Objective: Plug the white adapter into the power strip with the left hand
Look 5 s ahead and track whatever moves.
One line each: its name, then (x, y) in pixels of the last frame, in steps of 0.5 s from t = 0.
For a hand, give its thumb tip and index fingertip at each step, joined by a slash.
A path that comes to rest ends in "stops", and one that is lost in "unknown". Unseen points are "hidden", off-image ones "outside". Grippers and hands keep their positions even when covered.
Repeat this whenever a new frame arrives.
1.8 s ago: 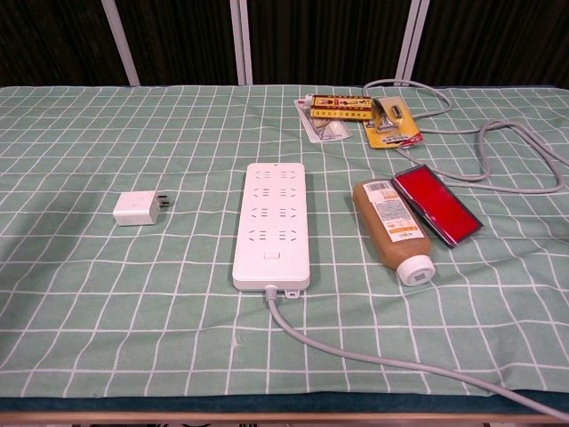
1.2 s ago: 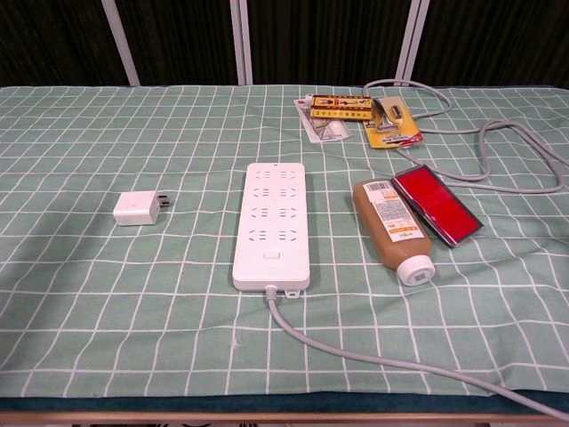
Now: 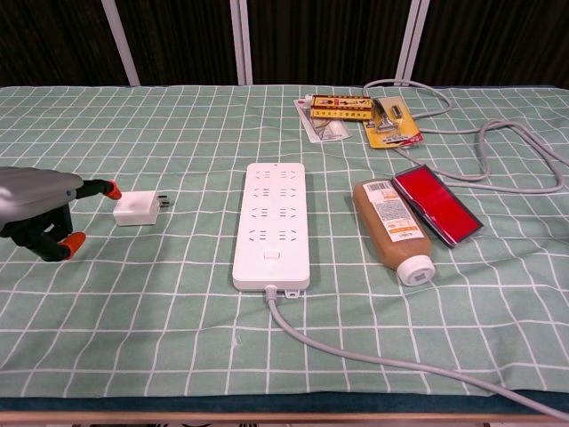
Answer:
white plug adapter: (138, 208) (138, 208) (137, 209) (136, 212) (134, 215) (134, 215) (135, 215) (145, 212) (163, 206) (173, 206) (173, 206)
left robot hand: (83, 236)/(118, 196) (91, 237)/(126, 202) (96, 245)/(130, 211) (98, 255)/(132, 222) (94, 250)/(128, 214) (73, 235)/(106, 192) (64, 243)/(97, 203) (91, 245)/(121, 207) (116, 230)/(146, 190) (127, 217)/(155, 173) (112, 200)/(132, 144)

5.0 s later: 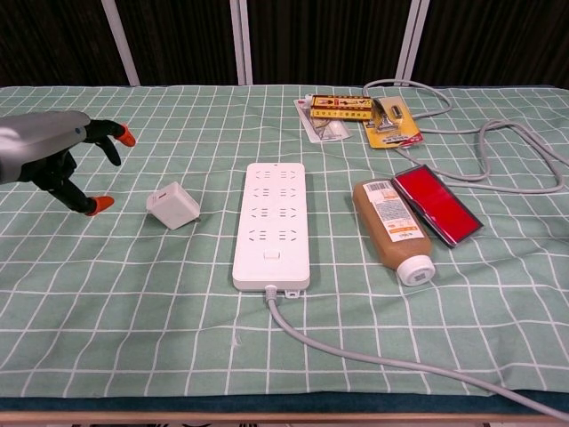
white plug adapter: (173, 206) (173, 206) (173, 206) (173, 206) (173, 207) (173, 193) (179, 152) (212, 135) (241, 149) (252, 161) (257, 168)
left robot hand: (112, 200)/(132, 144) (143, 215)/(161, 173) (160, 216)/(176, 184) (163, 213)/(178, 188) (164, 215)/(176, 191) (164, 202)/(177, 176) (169, 159)/(183, 133) (203, 139)/(217, 116) (233, 151)/(248, 130) (244, 163)/(259, 142) (249, 170)/(265, 149)

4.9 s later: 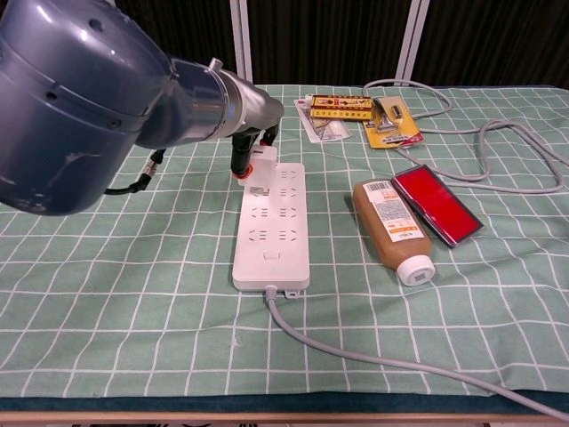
white plug adapter: (257, 167) (260, 170) (257, 173) (260, 177) stops
left robot hand: (249, 169)/(264, 149) (252, 172)/(267, 151) (248, 175)/(264, 154) (251, 182)/(268, 159) (250, 187)/(269, 162) (228, 193)/(275, 139) (283, 157)/(284, 137) (327, 135)/(309, 112) (328, 151)/(306, 131) (330, 158)/(309, 137) (333, 162)/(313, 140)

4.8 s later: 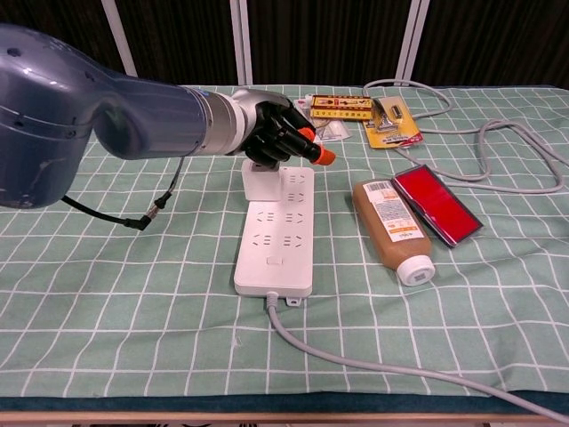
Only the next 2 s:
left robot hand: (333, 159)/(313, 138) (333, 165)/(314, 144) (303, 119)/(302, 92) (284, 91)/(294, 61) outside

